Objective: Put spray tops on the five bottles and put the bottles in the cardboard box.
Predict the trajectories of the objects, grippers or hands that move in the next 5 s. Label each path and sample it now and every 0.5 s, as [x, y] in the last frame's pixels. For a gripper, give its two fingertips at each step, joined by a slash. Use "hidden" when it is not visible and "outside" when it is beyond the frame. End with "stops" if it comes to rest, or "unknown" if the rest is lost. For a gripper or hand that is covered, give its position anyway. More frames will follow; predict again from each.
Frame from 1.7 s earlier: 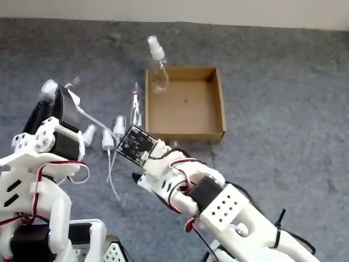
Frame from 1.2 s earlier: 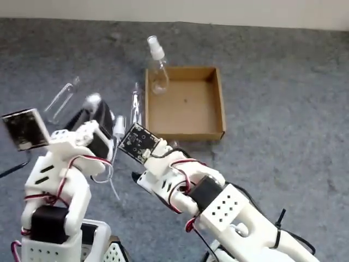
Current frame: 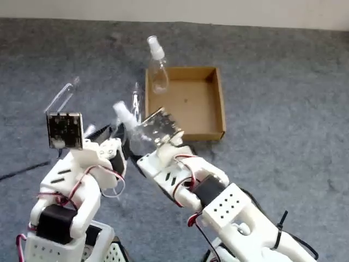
clear plastic bottle: [147, 148] [148, 148] [145, 156] [142, 166] [143, 166] [146, 162] [148, 161] [156, 128] [148, 107] [141, 117] [168, 104]
white spray top: [128, 118] [134, 121] [130, 130] [124, 142] [125, 141] [128, 134] [130, 133] [146, 98] [139, 76] [132, 90] [168, 80]
left gripper: [111, 125]/[123, 123] [111, 130]/[122, 129] [80, 110]/[90, 108] [95, 106]/[109, 103] [110, 116]/[121, 115] [118, 121]/[131, 122] [119, 120]/[137, 121] [113, 122]/[133, 123] [115, 123]/[139, 131] [122, 121]/[153, 142] [122, 120]/[154, 140]
right gripper: [129, 153]/[151, 138] [131, 150]/[153, 136] [129, 159]/[150, 145] [128, 170]/[148, 155] [129, 170]/[149, 155] [132, 167]/[152, 152] [133, 165]/[153, 150] [140, 127]/[164, 116] [132, 107]/[156, 96] [124, 118]/[148, 106] [150, 101]/[176, 92]

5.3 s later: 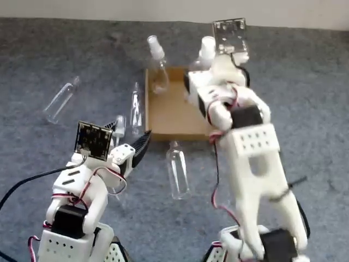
white spray top: [207, 52] [201, 56] [196, 54] [197, 52] [197, 50] hidden hidden hidden hidden [204, 52] [204, 52]
right gripper: [185, 74]/[210, 70] [185, 75]/[209, 71] [184, 75]/[207, 71] [185, 73]/[207, 69] [186, 71]/[208, 68] [185, 73]/[215, 68] [187, 68]/[216, 64] [175, 92]/[203, 86] [164, 117]/[190, 108] [153, 141]/[177, 130] [162, 171]/[186, 161]

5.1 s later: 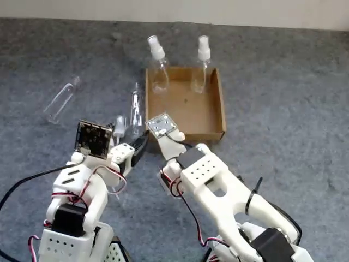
clear plastic bottle: [178, 171] [210, 162] [241, 153] [273, 144] [279, 153] [284, 158] [284, 157] [284, 156] hidden hidden hidden
white spray top: [118, 134] [118, 134] [118, 134] [118, 134] [114, 135] [108, 130] [106, 129] [113, 147] [114, 150] [114, 151] [89, 124]
white spray top: [109, 148] [109, 148] [109, 148] [109, 148] [104, 149] stops
left gripper: [114, 123]/[148, 133] [110, 120]/[141, 127] [106, 117]/[133, 121] [103, 114]/[125, 115] [108, 122]/[124, 122] [107, 119]/[119, 119] [105, 119]/[116, 120] [112, 136]/[124, 137] [113, 139]/[125, 141] [113, 140]/[125, 142] [86, 116]/[97, 114]
right gripper: [164, 177]/[188, 167] [198, 172]/[220, 166] [231, 167]/[253, 165] [264, 162]/[285, 164] [270, 170]/[290, 172] [274, 175]/[294, 176] [274, 174]/[294, 175] [273, 167]/[292, 168] [271, 151]/[290, 153] [268, 143]/[287, 145] [191, 133]/[212, 125]

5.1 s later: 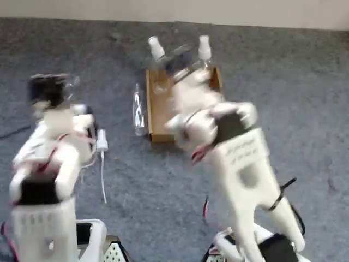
clear plastic bottle: hidden hidden hidden hidden hidden [145, 158] [150, 154] [156, 147] [162, 141] [152, 114] [144, 106]
white spray top: [83, 117] [89, 119] [96, 121] [103, 124] [107, 126] [116, 126] [128, 127] [137, 120] [146, 112] [138, 82] [133, 74]
left gripper: [80, 110]/[91, 108] [82, 110]/[94, 106] [84, 111]/[98, 104] [91, 113]/[105, 107] [95, 115]/[110, 110] [104, 117]/[120, 113] [115, 118]/[133, 117] [116, 121]/[139, 121] [118, 123]/[145, 124] [121, 124]/[153, 135] [123, 121]/[156, 143]
right gripper: [172, 131]/[194, 120] [152, 157]/[172, 143] [133, 182]/[150, 167] [129, 185]/[147, 169] [126, 175]/[145, 156] [124, 163]/[142, 139] [131, 157]/[148, 132] [137, 150]/[156, 126] [143, 143]/[163, 120] [133, 116]/[157, 99] [126, 107]/[153, 93]

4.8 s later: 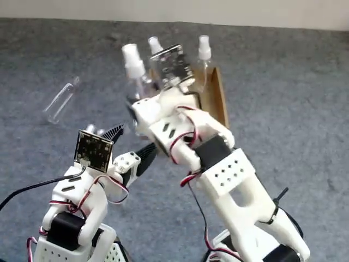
clear plastic bottle: [145, 98] [143, 117] [148, 115] [154, 107] [145, 105] [147, 111] [155, 114] [207, 71] [213, 85] [210, 87] [206, 89]
white spray top: [134, 64] [131, 88] [136, 84] [143, 74] [137, 70] [142, 79] [152, 82] [213, 40] [218, 60] [214, 63] [210, 66]
left gripper: [123, 124]/[158, 142] [123, 116]/[154, 144] [121, 115]/[151, 138] [119, 116]/[148, 130] [122, 124]/[158, 145] [121, 120]/[158, 144] [121, 117]/[159, 140] [116, 120]/[149, 129] stops
right gripper: [127, 100]/[154, 86] [125, 118]/[151, 104] [129, 113]/[156, 99] [134, 102]/[164, 90] [125, 98]/[158, 86] [130, 107]/[162, 94] [140, 111]/[170, 97] [193, 63]/[221, 61] [198, 75]/[224, 75] [196, 77]/[221, 77] [195, 79]/[218, 78]

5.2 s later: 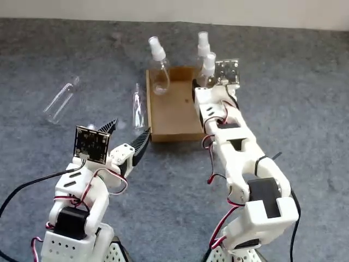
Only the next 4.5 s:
clear plastic bottle: [205, 90] [207, 90] [208, 90] [209, 93] [209, 96] stops
white spray top: [208, 68] [212, 67] [214, 67] [214, 71] [214, 75] stops
left gripper: [118, 118]/[151, 127] [118, 118]/[151, 127] [118, 118]/[151, 127] [118, 118]/[151, 127] [118, 118]/[151, 127] [96, 116]/[127, 121] [46, 104]/[56, 110] [22, 131]/[31, 138] [16, 144]/[25, 150] [16, 144]/[25, 150]
right gripper: [194, 80]/[217, 79] [197, 79]/[225, 79] [197, 79]/[226, 79] [199, 83]/[228, 82] [201, 87]/[230, 85] [205, 103]/[234, 100] [196, 134]/[224, 126] [147, 124]/[172, 112] [115, 110]/[140, 98] [115, 118]/[142, 106]

